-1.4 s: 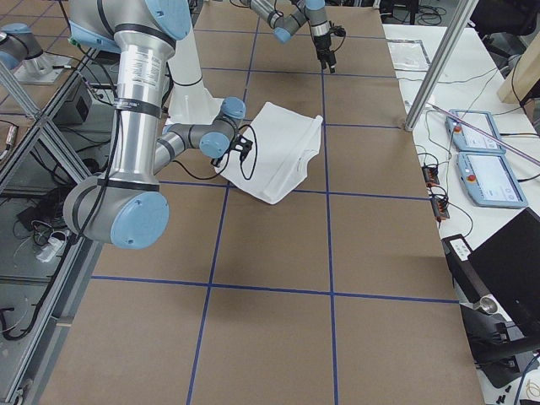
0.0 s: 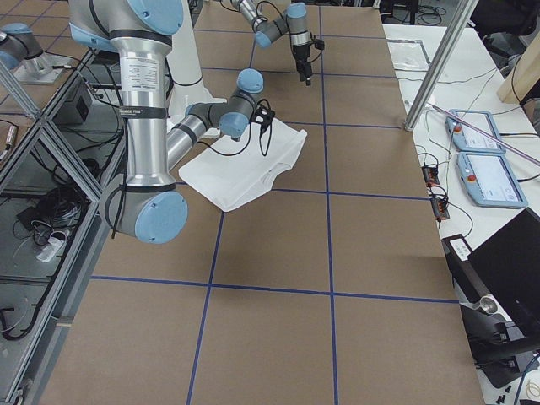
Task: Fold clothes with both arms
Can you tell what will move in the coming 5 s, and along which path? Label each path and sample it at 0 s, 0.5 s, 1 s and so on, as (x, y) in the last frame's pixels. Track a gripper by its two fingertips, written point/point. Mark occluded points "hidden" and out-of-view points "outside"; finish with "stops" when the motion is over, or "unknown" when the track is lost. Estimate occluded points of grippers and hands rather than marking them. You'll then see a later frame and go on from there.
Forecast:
white shirt: (244, 160) (244, 160) (244, 160) (244, 160) (244, 160) (244, 160) (245, 159) (248, 158) (254, 153) (274, 139) (289, 134)
robot's left gripper: (303, 82)/(309, 86) (266, 96)/(270, 101) (250, 104)/(253, 110) (252, 107)/(255, 114) (253, 109)/(255, 115) (255, 110)/(256, 115) (257, 112)/(259, 115) (262, 112)/(262, 113) (277, 105)/(277, 105) (302, 94)/(302, 94) (328, 90)/(328, 90)
robot's right gripper: (246, 123)/(236, 140) (282, 116)/(273, 134) (292, 107)/(283, 127) (293, 108)/(284, 127) (292, 109)/(284, 129) (292, 111)/(284, 130) (293, 111)/(284, 131) (293, 113)/(285, 132) (295, 113)/(287, 132) (299, 114)/(290, 134) (302, 117)/(293, 136)

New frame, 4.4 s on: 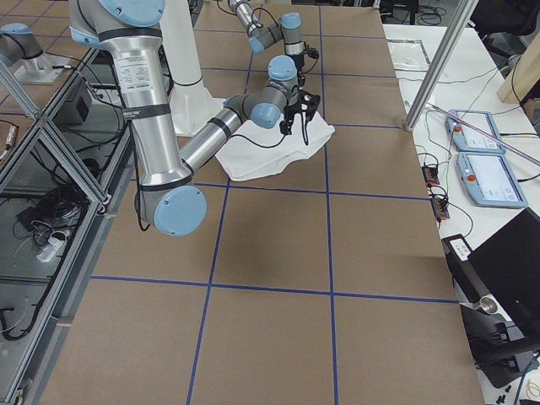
white shirt: (273, 139) (287, 135) (302, 130) (311, 127) (314, 127) stops
robot's left gripper: (299, 95)/(299, 95) (326, 91)/(326, 91) (345, 96)/(345, 96) (357, 102)/(357, 102) (364, 100)/(364, 100) (365, 95)/(368, 97) (363, 78)/(367, 82) (341, 65)/(343, 71) (325, 56)/(326, 61) (320, 53)/(321, 58) (320, 53)/(320, 58)
robot's right gripper: (299, 114)/(290, 133) (302, 116)/(293, 136) (302, 117)/(293, 136) (302, 117)/(293, 136) (302, 116)/(293, 135) (302, 115)/(294, 134) (301, 112)/(294, 131) (296, 116)/(292, 132) (291, 121)/(289, 135) (276, 122)/(278, 134) (265, 124)/(270, 135)

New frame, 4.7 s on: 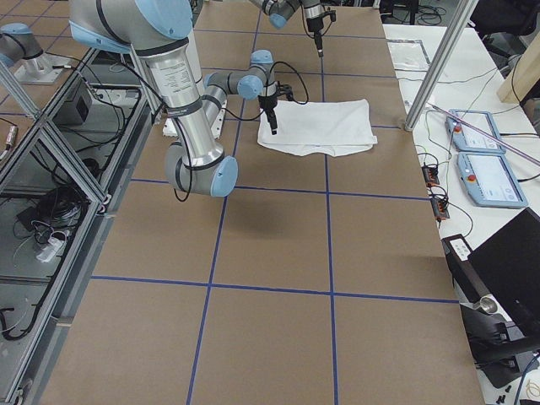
robot's right gripper: (270, 123)/(274, 134) (265, 127)/(270, 137) (264, 129)/(269, 140) (263, 132)/(268, 142) (264, 135)/(270, 145) (268, 141)/(274, 151) (270, 153)/(275, 163) (276, 145)/(282, 155) (295, 127)/(301, 137) (298, 128)/(304, 139) (296, 133)/(301, 144)

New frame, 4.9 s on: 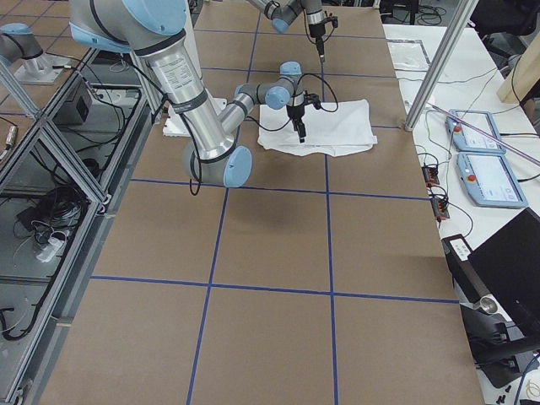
robot's left gripper: (321, 58)/(322, 63) (321, 58)/(322, 63) (321, 58)/(322, 63) (321, 58)/(322, 63) (321, 57)/(322, 62) (321, 57)/(322, 62) (299, 72)/(302, 75) (265, 94)/(270, 98) (258, 100)/(264, 105) (261, 100)/(267, 106) (262, 101)/(268, 106)
robot's right gripper: (296, 132)/(302, 142) (294, 136)/(300, 147) (293, 138)/(298, 148) (292, 142)/(298, 153) (289, 153)/(295, 165) (293, 146)/(298, 160) (290, 129)/(294, 144) (287, 120)/(290, 136) stops

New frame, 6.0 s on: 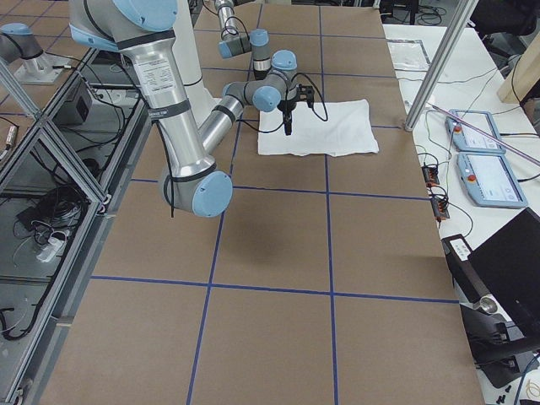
robot's right gripper: (287, 118)/(288, 135) (287, 118)/(288, 134) (287, 118)/(288, 134) (286, 118)/(288, 135) (285, 117)/(284, 133) (278, 116)/(272, 131) (270, 127)/(259, 139) (269, 132)/(257, 143) (269, 134)/(258, 144) stops

